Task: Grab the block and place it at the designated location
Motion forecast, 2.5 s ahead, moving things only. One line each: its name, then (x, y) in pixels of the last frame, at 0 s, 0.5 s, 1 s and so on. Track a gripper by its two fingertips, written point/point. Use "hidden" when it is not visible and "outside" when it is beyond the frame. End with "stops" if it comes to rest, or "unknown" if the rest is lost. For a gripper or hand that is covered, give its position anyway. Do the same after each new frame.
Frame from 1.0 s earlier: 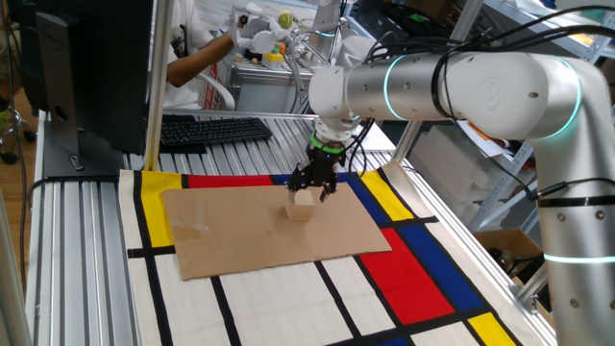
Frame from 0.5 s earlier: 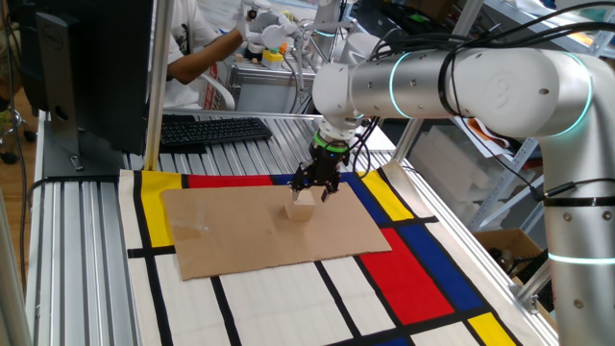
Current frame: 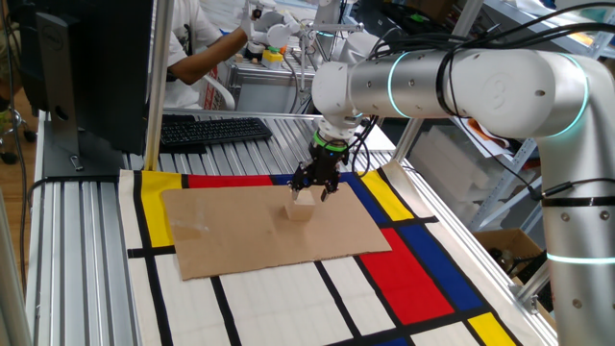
gripper: (295, 200)/(321, 200) (295, 200)/(322, 201) (295, 200)/(322, 201) (315, 201)/(335, 201) (322, 201)/(326, 201) (325, 203)/(325, 203)

